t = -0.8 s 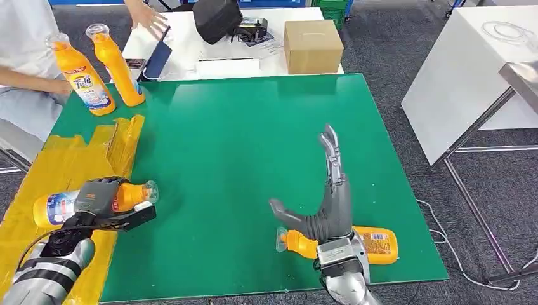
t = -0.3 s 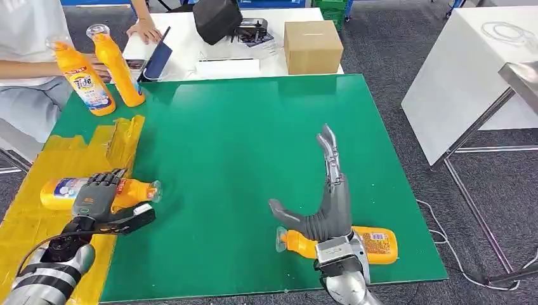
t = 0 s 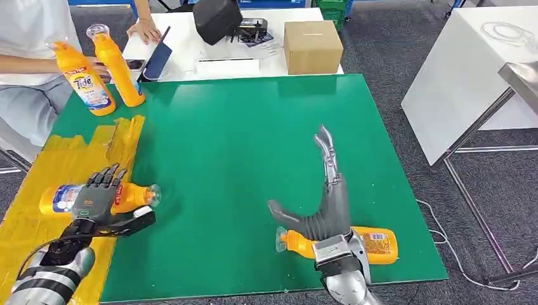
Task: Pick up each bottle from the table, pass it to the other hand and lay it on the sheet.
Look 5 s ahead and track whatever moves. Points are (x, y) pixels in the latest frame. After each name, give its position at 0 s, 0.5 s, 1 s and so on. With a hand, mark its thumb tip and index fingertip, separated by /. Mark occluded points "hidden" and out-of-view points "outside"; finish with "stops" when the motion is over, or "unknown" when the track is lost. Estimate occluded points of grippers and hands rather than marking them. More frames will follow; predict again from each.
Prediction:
orange detergent bottle: (97, 200) (97, 200) (97, 200) (97, 200) (95, 202) (52, 164) (34, 91) (42, 89) (50, 86) (55, 84) (55, 84)
orange detergent bottle: (340, 243) (340, 243) (340, 243) (340, 243) (340, 243) (340, 243) (339, 237) (335, 228) (330, 218) (322, 200) (294, 182)
left robot hand: (133, 214)/(125, 169) (152, 206)/(116, 159) (165, 213)/(125, 160) (180, 218)/(140, 161) (188, 223)/(151, 165) (195, 225)/(158, 168) (197, 227)/(164, 169) (203, 232)/(175, 172) (209, 236)/(187, 175) (220, 238)/(205, 176) (234, 235)/(229, 171)
right robot hand: (268, 202)/(316, 136) (256, 229)/(276, 166) (277, 254)/(281, 197) (301, 262)/(303, 208) (317, 264)/(321, 211) (331, 265)/(335, 211) (338, 259)/(345, 209) (339, 251)/(346, 205) (340, 243)/(348, 201) (331, 227)/(340, 188) (299, 210)/(308, 171)
human hand on the left: (104, 67)/(112, 78) (104, 64)/(112, 78) (103, 63)/(111, 77) (68, 136)/(56, 149) (66, 178)/(56, 201) (43, 138)/(38, 162) (53, 93)/(70, 119) (73, 84)/(87, 104) (92, 75)/(103, 90) (104, 70)/(113, 82) (104, 71)/(113, 83)

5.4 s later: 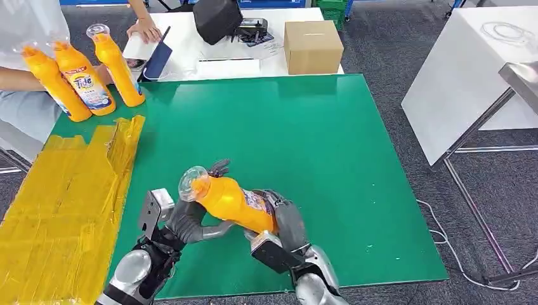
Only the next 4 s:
orange detergent bottle: (234, 204) (219, 205) (217, 202) (216, 199) (141, 174) (118, 179) (92, 195) (77, 206) (97, 192)
left robot hand: (235, 221)/(229, 162) (235, 226)/(232, 162) (235, 222)/(226, 170) (236, 219)/(220, 179) (165, 189)/(134, 153) (141, 198)/(123, 161) (118, 212)/(109, 178) (101, 223)/(101, 190) (109, 224)/(115, 179)
right robot hand: (247, 233)/(250, 191) (231, 236)/(235, 195) (228, 235)/(232, 192) (225, 235)/(230, 189) (251, 221)/(283, 163) (272, 215)/(314, 157) (281, 210)/(326, 151) (287, 205)/(334, 146) (285, 204)/(330, 146)

